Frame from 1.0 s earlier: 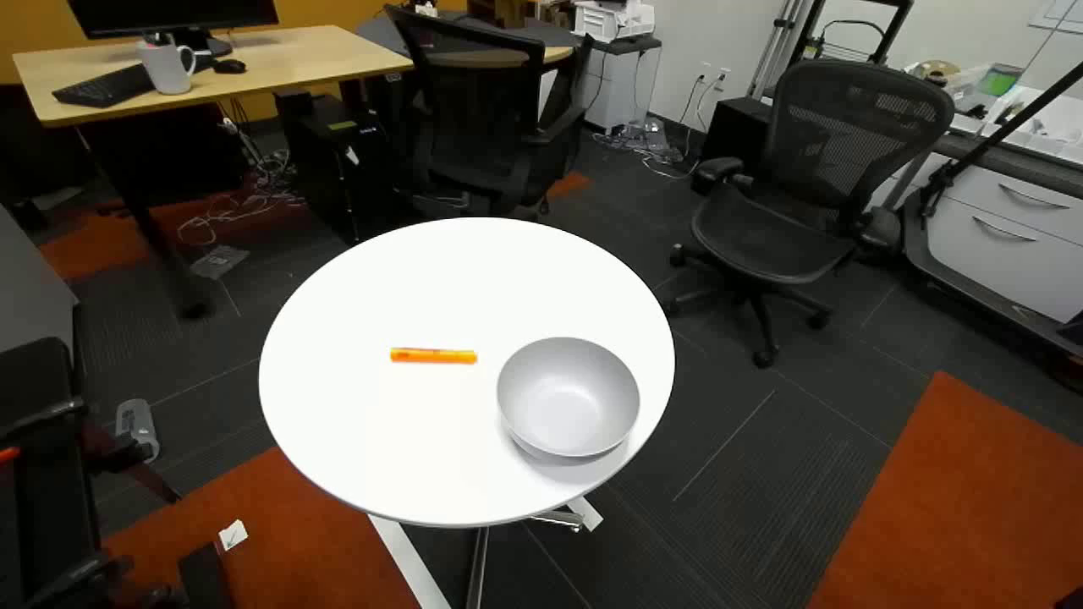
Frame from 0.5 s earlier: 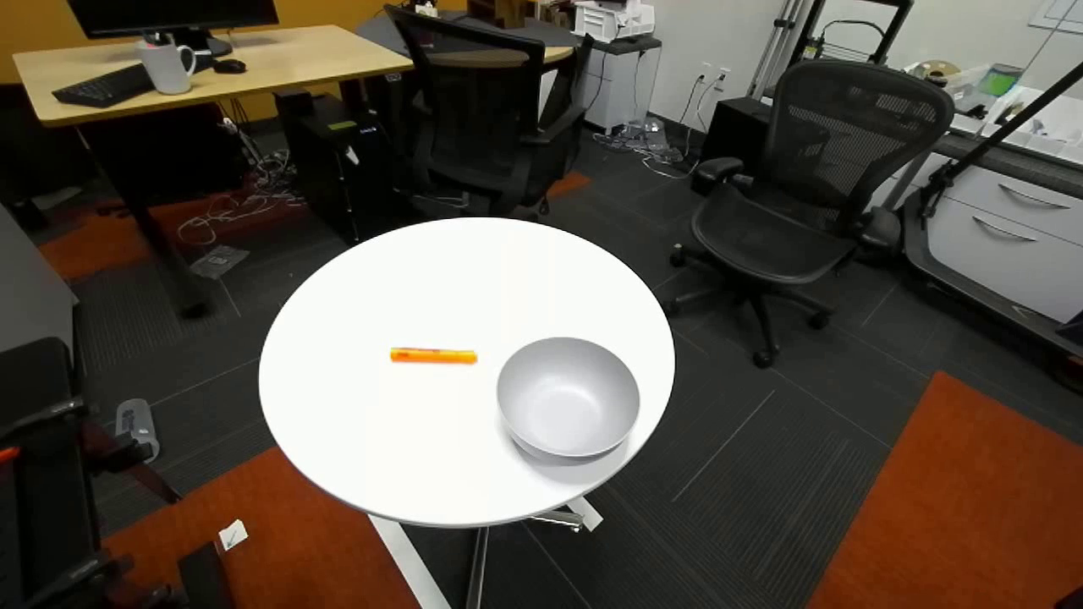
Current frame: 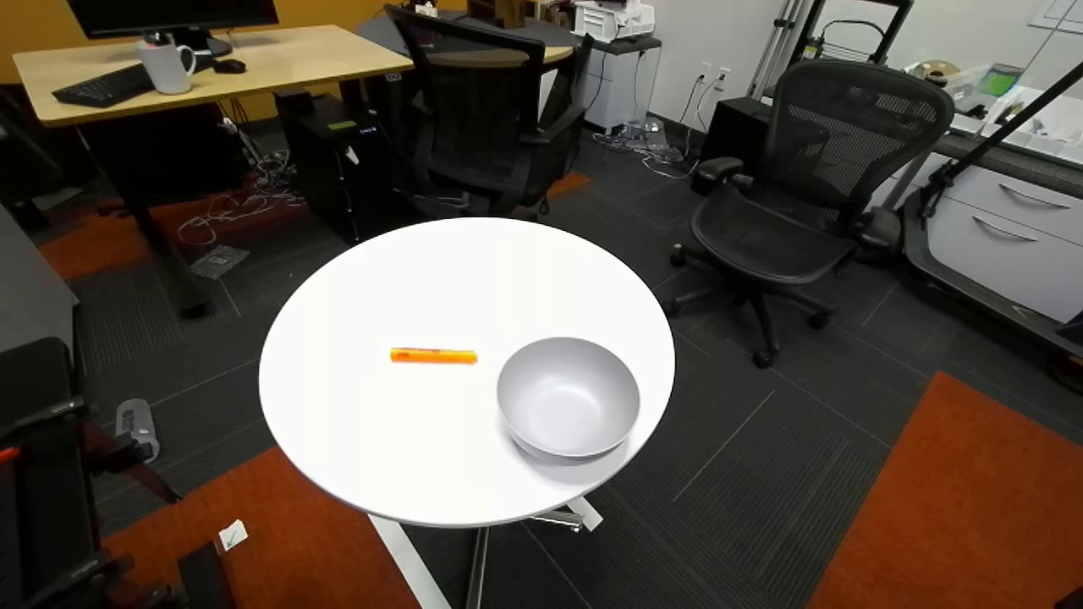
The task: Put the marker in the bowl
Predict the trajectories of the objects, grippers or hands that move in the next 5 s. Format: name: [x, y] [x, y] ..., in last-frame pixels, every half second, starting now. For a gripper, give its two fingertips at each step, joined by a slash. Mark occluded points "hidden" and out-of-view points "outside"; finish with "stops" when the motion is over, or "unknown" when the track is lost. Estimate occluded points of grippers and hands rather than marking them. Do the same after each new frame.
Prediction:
orange marker: [433, 355] [433, 355] [433, 355] [433, 355] [433, 355] [433, 355] [433, 355] [433, 355] [447, 340] [486, 290] [532, 263]
gripper: [48, 175]/[20, 131] [238, 197]/[226, 145] [330, 260]/[329, 210] [391, 309]/[391, 261] [415, 337]/[417, 290] [424, 356]/[428, 310] [420, 372]/[424, 327] [425, 366]/[427, 345] [437, 357]/[438, 347] [480, 297]/[478, 288] [529, 272]/[528, 263]

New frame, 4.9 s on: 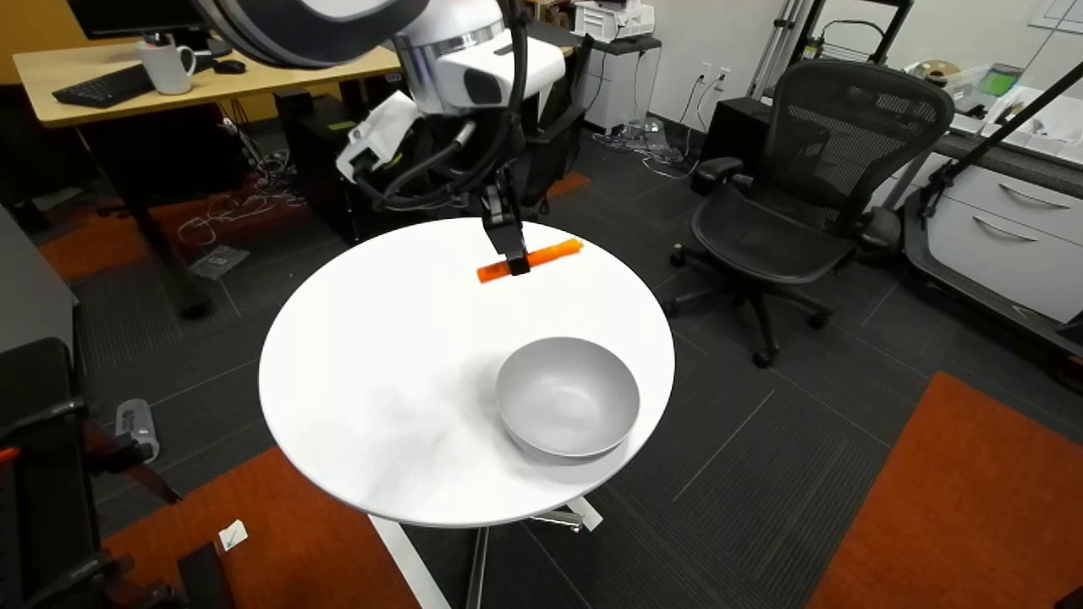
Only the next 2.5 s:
orange marker: [530, 259] [550, 287] [556, 317] [566, 379] [568, 410] [563, 411]
gripper: [523, 270]/[522, 261] [543, 299]/[543, 289] [546, 326]/[545, 315] [566, 370]/[565, 358] [576, 387]/[575, 351] [574, 394]/[574, 341]

